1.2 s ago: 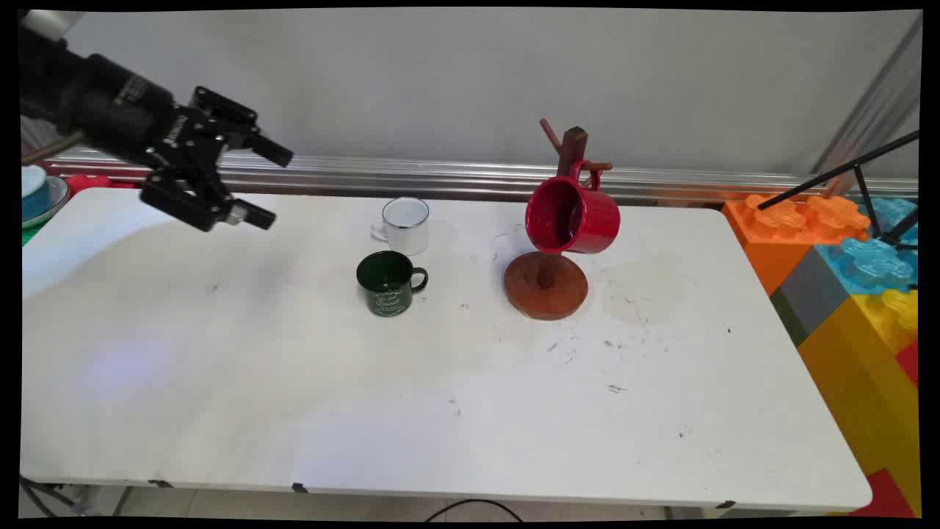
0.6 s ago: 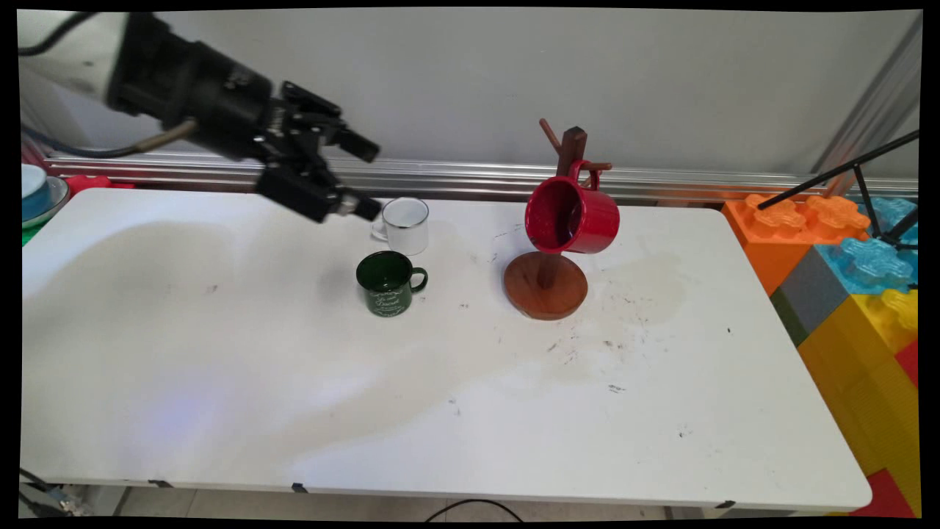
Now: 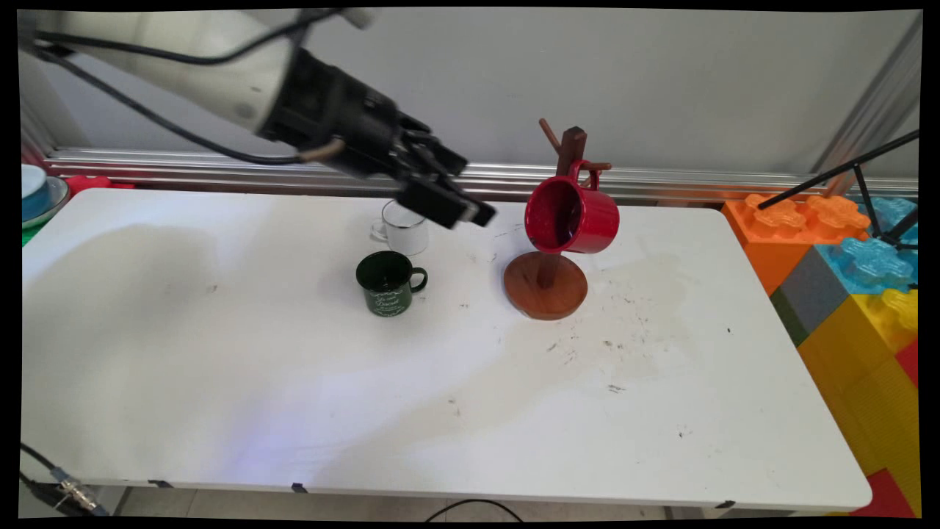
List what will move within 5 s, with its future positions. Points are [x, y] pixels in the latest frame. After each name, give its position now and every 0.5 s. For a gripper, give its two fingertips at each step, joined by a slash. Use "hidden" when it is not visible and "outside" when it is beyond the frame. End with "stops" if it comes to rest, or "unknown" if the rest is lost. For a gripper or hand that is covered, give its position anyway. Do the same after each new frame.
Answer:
red mug: [573, 213] [573, 213] [573, 213] [579, 211] [585, 209] [599, 205] [592, 220] [539, 232] [451, 252] [378, 278] [353, 299]
black robot gripper: [466, 165]/[491, 216] [523, 188]/[557, 234] [566, 201]/[601, 247] [582, 214]/[604, 241] [599, 226]/[608, 236] [613, 228]/[620, 236] [603, 250]/[610, 259] [543, 266]/[549, 275] [451, 286]/[454, 295] [377, 310]/[378, 318] [351, 328]/[350, 336]

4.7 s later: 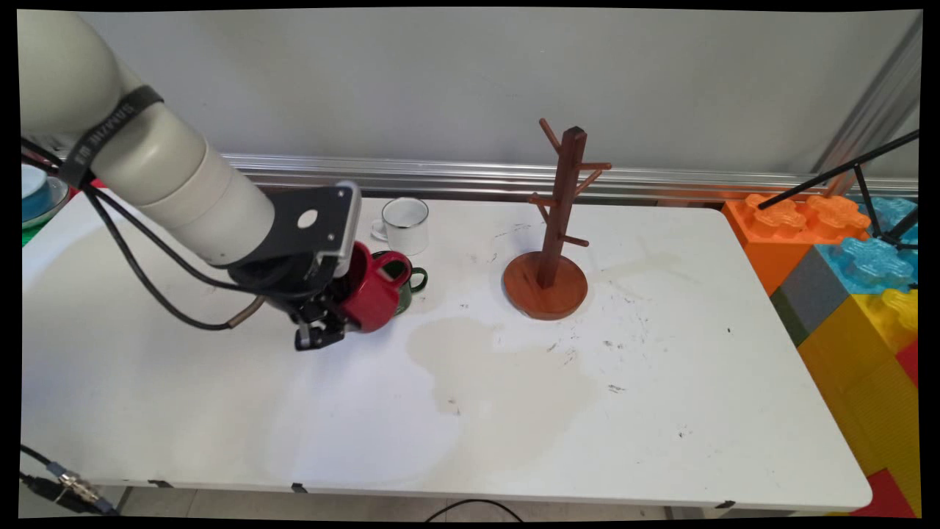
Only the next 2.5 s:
red mug: [360, 287] [350, 306] [362, 320] [375, 332] [384, 340] [387, 343]
black robot gripper: [358, 317]/[358, 326] [347, 333]/[346, 341] [357, 345]/[355, 354] [369, 355]/[367, 364] [379, 361]/[376, 370] [384, 345]/[385, 385]

